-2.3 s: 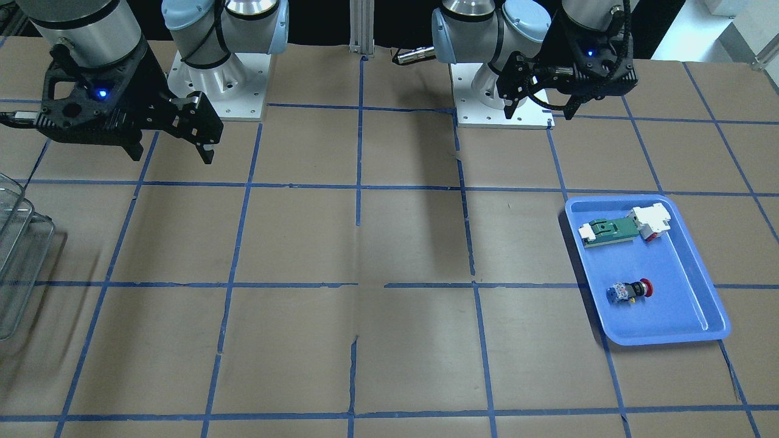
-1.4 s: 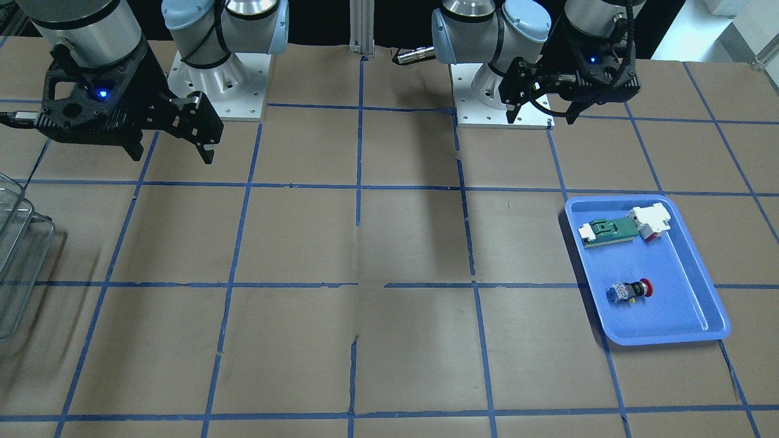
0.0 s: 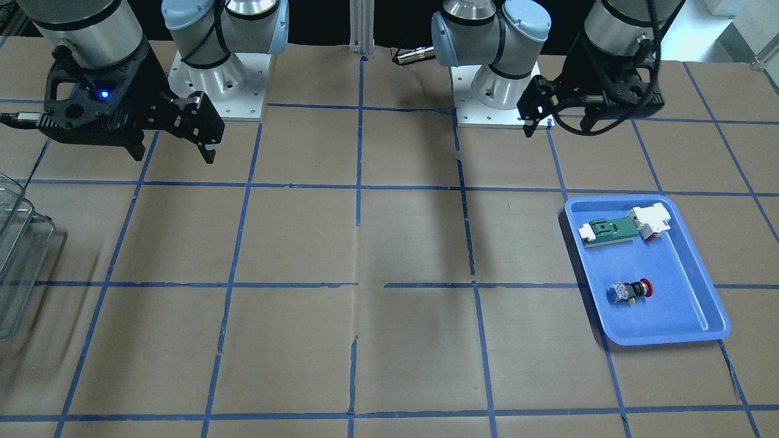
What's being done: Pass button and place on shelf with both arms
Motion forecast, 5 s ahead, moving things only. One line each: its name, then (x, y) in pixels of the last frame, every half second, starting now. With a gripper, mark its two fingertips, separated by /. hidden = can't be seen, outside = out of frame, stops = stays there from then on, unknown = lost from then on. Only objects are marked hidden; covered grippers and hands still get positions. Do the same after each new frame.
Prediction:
robot's left gripper: (609, 147)/(562, 156) (670, 174)/(647, 202) (692, 201)/(696, 236) (693, 237)/(716, 277) (672, 252)/(693, 294) (649, 265)/(668, 305) (641, 267)/(657, 307) (641, 264)/(658, 302) (637, 266)/(655, 304) (634, 267)/(652, 305) (632, 277)/(642, 298)

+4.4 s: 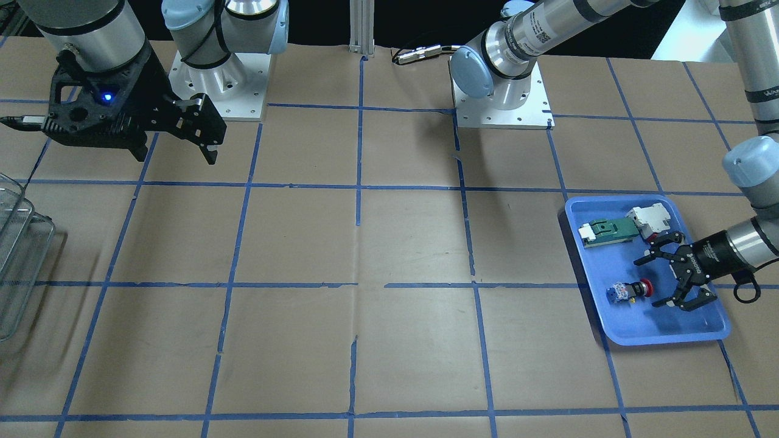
red-capped push button: (631, 291) (631, 287) (632, 284) (625, 280) (583, 270) (479, 242) (390, 219) (324, 203) (306, 196) (292, 190) (290, 186)
robot's left gripper: (635, 266)/(652, 304) (633, 273)/(646, 302) (630, 274)/(637, 292) (635, 272)/(642, 289) (591, 265)/(595, 283) (482, 236)/(483, 258) (395, 203)/(392, 226) (342, 196)/(340, 218) (316, 186)/(312, 208) (310, 183)/(306, 205) (307, 180)/(304, 202)
robot's right gripper: (210, 159)/(146, 156) (211, 159)/(146, 156) (211, 159)/(146, 156) (210, 159)/(146, 156) (207, 158)/(141, 160) (201, 155)/(134, 163) (187, 147)/(121, 172) (188, 134)/(137, 177) (205, 142)/(181, 194) (241, 145)/(231, 198) (270, 152)/(267, 203)

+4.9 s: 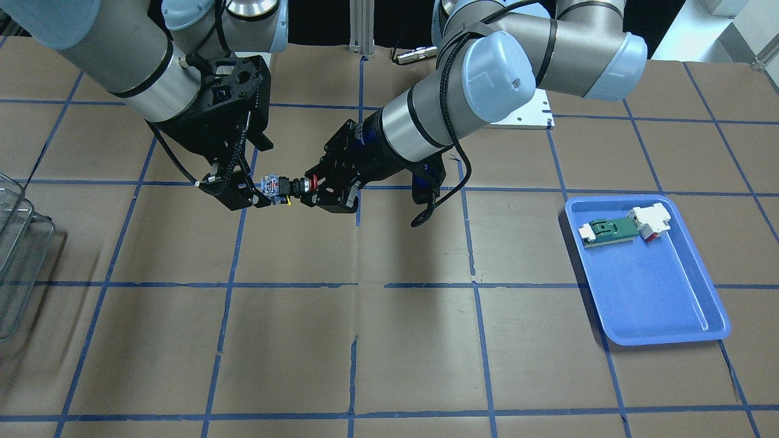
red-capped push button: (290, 186) (290, 185) (290, 183) (290, 182) (290, 180) (289, 179) (288, 179) (263, 186) (205, 201) (147, 217) hidden
robot's left gripper: (307, 180)/(304, 202) (307, 178)/(304, 200) (307, 176)/(304, 199) (307, 175)/(303, 197) (307, 174)/(303, 196) (306, 172)/(302, 194) (305, 171)/(302, 193) (308, 163)/(303, 200) (329, 165)/(318, 211) (459, 220)/(439, 256) (567, 190)/(522, 207)
robot's right gripper: (268, 149)/(265, 201) (274, 153)/(272, 205) (283, 156)/(283, 201) (284, 166)/(285, 194) (284, 169)/(286, 191) (284, 168)/(286, 190) (284, 168)/(285, 190) (282, 168)/(283, 190) (262, 174)/(262, 196) (154, 202)/(147, 226) (0, 229)/outside

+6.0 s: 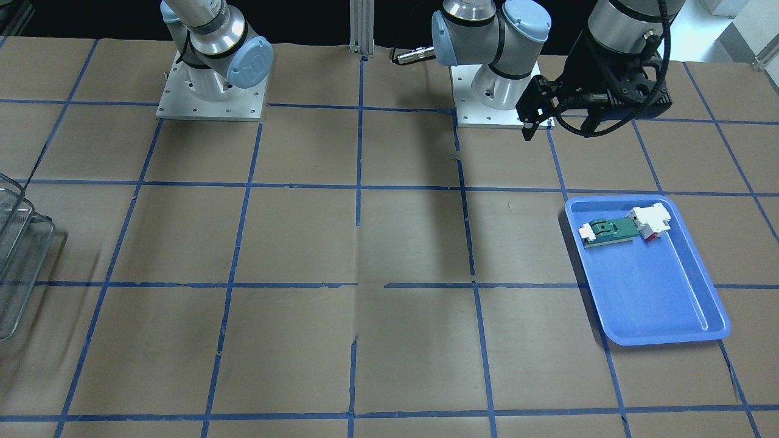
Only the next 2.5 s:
robot's right gripper: outside outside (92, 158)/(47, 207) (195, 154)/(137, 191) (202, 165)/(131, 182) (202, 171)/(132, 174)

